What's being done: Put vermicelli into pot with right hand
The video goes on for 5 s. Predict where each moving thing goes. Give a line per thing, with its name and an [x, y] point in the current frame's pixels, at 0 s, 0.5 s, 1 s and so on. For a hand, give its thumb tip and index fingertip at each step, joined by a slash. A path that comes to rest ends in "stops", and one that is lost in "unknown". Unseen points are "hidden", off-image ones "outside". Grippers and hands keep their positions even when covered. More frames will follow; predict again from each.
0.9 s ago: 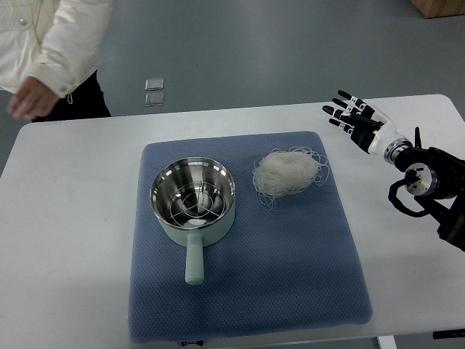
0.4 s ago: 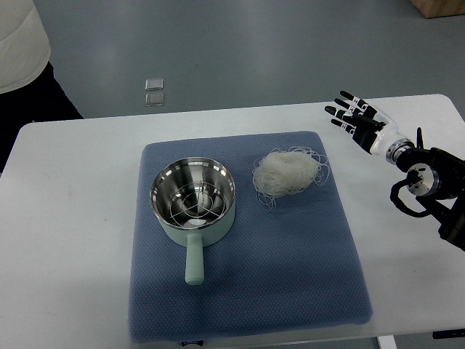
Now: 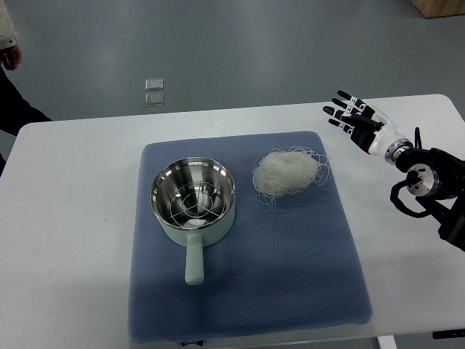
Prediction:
white vermicelli bundle: [288, 174] [288, 174] [288, 174] [288, 174] [288, 174] [288, 174] [287, 174] [288, 169] [279, 131] [224, 114] [194, 149]
right robot hand: [341, 117]/[338, 92] [343, 115]/[343, 90] [340, 112]/[343, 88] [311, 118]/[315, 85] [296, 152]/[277, 112] [299, 181]/[264, 144] [295, 189]/[263, 153] [291, 177]/[272, 151] [281, 135]/[266, 111] [229, 120]/[206, 93] [199, 152]/[173, 128]

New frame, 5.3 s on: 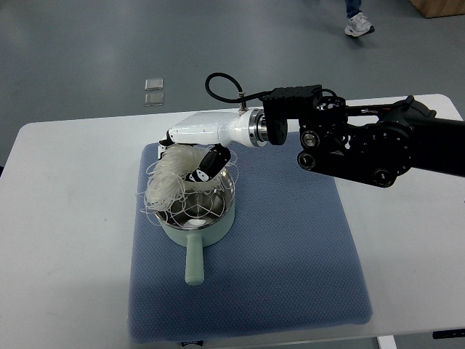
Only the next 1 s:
white vermicelli bundle: [182, 175] [182, 194] [187, 198]
right robot hand: [187, 177]/[160, 154] [203, 189]/[155, 156] [232, 132]/[198, 84]

